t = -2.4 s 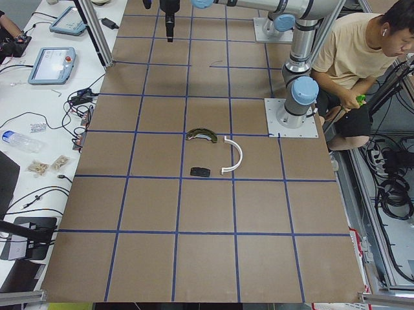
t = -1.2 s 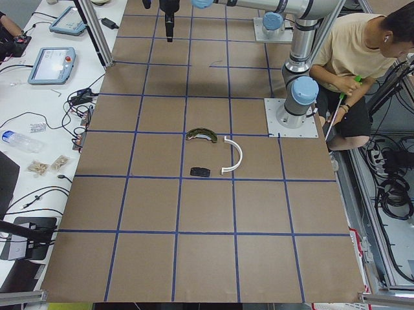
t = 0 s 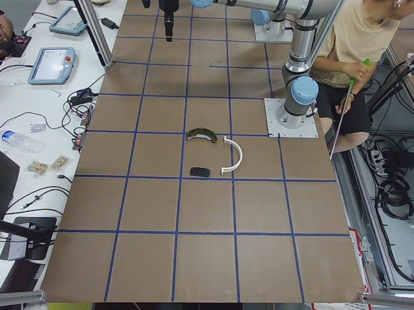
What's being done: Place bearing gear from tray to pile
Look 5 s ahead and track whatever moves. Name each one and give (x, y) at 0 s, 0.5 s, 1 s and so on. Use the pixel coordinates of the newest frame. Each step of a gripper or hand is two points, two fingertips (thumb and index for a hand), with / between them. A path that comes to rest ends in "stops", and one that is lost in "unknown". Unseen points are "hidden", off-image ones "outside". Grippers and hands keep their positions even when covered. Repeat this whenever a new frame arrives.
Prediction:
green-handled reacher tool: (348, 105) (349, 112) (370, 129) hidden hidden hidden hidden hidden hidden hidden hidden
hand on the left: (340, 106)/(338, 113) (337, 118)/(337, 125) outside outside outside outside outside outside outside outside outside
hand on the right: (366, 65)/(369, 71) (368, 84)/(370, 91) (399, 100)/(402, 111) outside outside outside outside outside outside outside outside
robot's right gripper: outside outside outside outside outside outside outside outside (192, 15)/(191, 13) (200, 45)/(200, 43) (203, 59)/(204, 57)

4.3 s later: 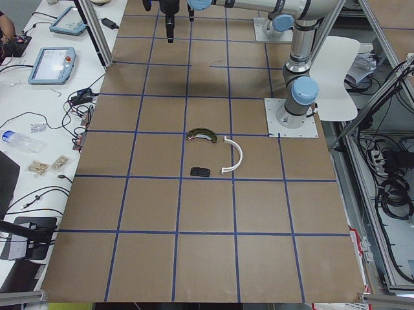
small black bearing gear: hidden hidden hidden hidden hidden (197, 67) (197, 67) (197, 67) (197, 67) (196, 64) (194, 81)
robot's left gripper: (171, 43)/(171, 29) (172, 43)/(172, 28) (176, 45)/(176, 32) (183, 48)/(182, 34) (194, 52)/(194, 40) (202, 69)/(201, 58) (201, 72)/(200, 61) (198, 72)/(198, 62) (198, 68)/(198, 65) (196, 62)/(196, 59) (196, 75)/(195, 72)
robot's right gripper: (196, 36)/(196, 33) (203, 54)/(204, 52) (203, 62)/(203, 60) (196, 50)/(198, 44) (195, 18)/(196, 11) outside outside outside outside outside outside

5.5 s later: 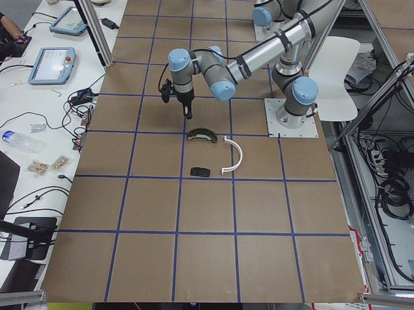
small black bearing gear: (189, 117) (191, 135) (193, 152) stops
robot's left gripper: (190, 116)/(190, 112) (189, 145)/(189, 141) (190, 150)/(192, 141) (190, 138)/(192, 123) (190, 110)/(190, 97) (193, 96)/(192, 84) (196, 84)/(193, 73) (199, 73)/(196, 62) (199, 73)/(196, 62) (195, 71)/(194, 63) (194, 68)/(193, 66)
robot's right gripper: outside (199, 5)/(199, 3) (197, 30)/(197, 28) (196, 55)/(196, 52) (197, 64)/(198, 61) (197, 63)/(200, 55) (193, 36)/(194, 27) (189, 9)/(190, 1) outside outside outside

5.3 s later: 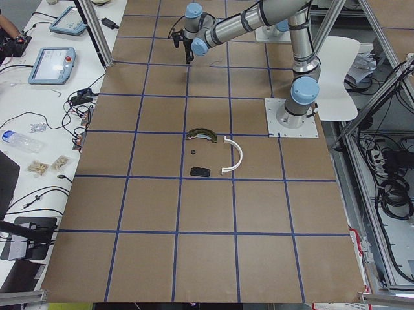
small black bearing gear: (188, 63) (183, 71) (180, 97) (188, 126) (191, 138) (191, 142) (192, 147) stops
robot's left gripper: (189, 64)/(188, 61) (182, 68)/(181, 65) (180, 97)/(181, 94) (186, 124)/(187, 121) (196, 146)/(197, 142) (197, 146)/(198, 142) (194, 147)/(195, 143) (191, 148)/(192, 144) (190, 151)/(192, 140) (187, 137)/(190, 122) (192, 90)/(195, 76)

